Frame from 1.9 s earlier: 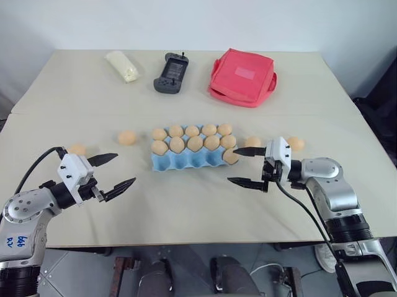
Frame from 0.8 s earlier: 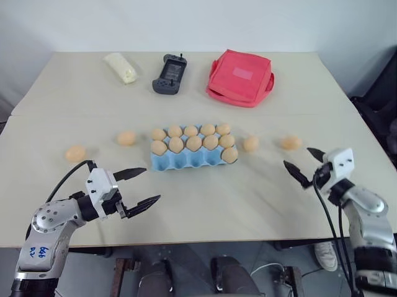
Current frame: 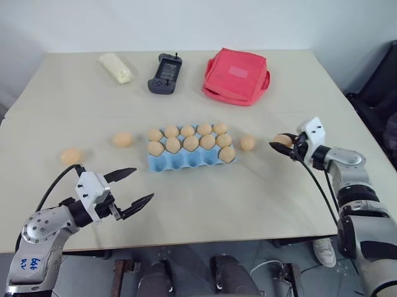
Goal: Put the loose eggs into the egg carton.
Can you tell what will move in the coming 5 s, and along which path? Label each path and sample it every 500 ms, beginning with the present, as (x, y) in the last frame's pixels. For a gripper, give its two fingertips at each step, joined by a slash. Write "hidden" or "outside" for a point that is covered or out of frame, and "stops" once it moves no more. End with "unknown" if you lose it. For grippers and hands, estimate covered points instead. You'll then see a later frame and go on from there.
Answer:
brown egg: (283, 141) (225, 146) (214, 154) (213, 155) (210, 154) (207, 153) (205, 153) (206, 153) (205, 153) (207, 153) (213, 154)
brown egg: (247, 143) hidden (251, 144) (250, 144) (246, 143) (242, 143) (225, 139) (196, 152) (188, 156) (190, 156) (196, 156)
brown egg: (123, 140) (123, 139) (125, 139) (124, 140) (121, 141) (117, 142) (115, 143) (115, 142) (114, 142) (118, 141) (124, 139)
brown egg: (71, 157) (71, 156) (73, 154) (73, 156) (70, 158) (64, 161) (62, 161) (62, 161) (62, 161) (65, 159) (76, 155)
left gripper: (137, 168)/(154, 193) (121, 170)/(139, 192) (120, 168)/(139, 190) (130, 161)/(148, 182) (135, 155)/(151, 177) (131, 157)/(149, 179) (125, 160)/(145, 181) (123, 166)/(142, 186) (86, 177)/(112, 191) (66, 178)/(96, 186) (94, 132)/(121, 140)
right gripper: (281, 134)/(269, 143) (218, 138)/(212, 150) (224, 132)/(215, 153) (283, 151)/(268, 169) (270, 136)/(257, 155) (245, 134)/(236, 150) (223, 129)/(219, 146) (193, 136)/(188, 157) (214, 153)/(211, 179) (240, 158)/(234, 184) (243, 157)/(236, 183)

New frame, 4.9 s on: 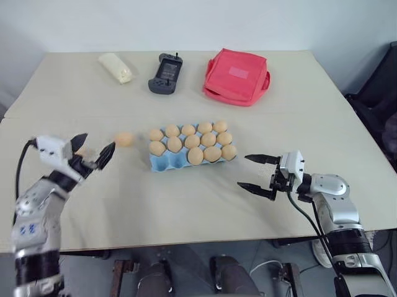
brown egg: (123, 139) (128, 138) (136, 144) (147, 150) (147, 159) (150, 165) (150, 166) (162, 159) (183, 149) (180, 154) (180, 155)
brown egg: (76, 155) (78, 153) (83, 152) (83, 151) (82, 151) (81, 151) (81, 151) (81, 151) (82, 152) (75, 154) (76, 154)
left gripper: (87, 133)/(115, 142) (120, 128)/(143, 135) (140, 126)/(156, 136) (166, 128)/(176, 142) (147, 126)/(164, 142) (139, 139)/(156, 156) (147, 153)/(159, 168) (165, 150)/(175, 164) (187, 140)/(195, 155) (147, 139)/(163, 160) (49, 181)/(81, 187)
right gripper: (244, 157)/(237, 183) (239, 157)/(232, 183) (239, 158)/(231, 184) (236, 158)/(228, 184) (236, 161)/(227, 186) (235, 161)/(226, 186) (235, 160)/(226, 186) (235, 161)/(226, 187) (236, 161)/(226, 187) (231, 152)/(222, 180) (224, 153)/(218, 183)

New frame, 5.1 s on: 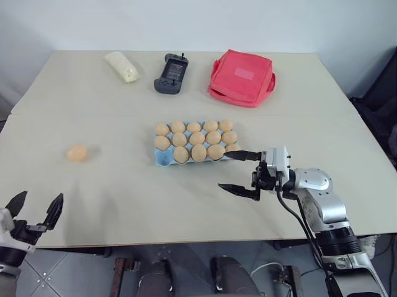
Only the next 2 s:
brown egg: (77, 153) (75, 154) (73, 155) (109, 155) (154, 155)
left gripper: (27, 191)/(63, 193) (47, 170)/(79, 171) (66, 149)/(95, 149) (107, 145)/(127, 151) (157, 140)/(171, 155)

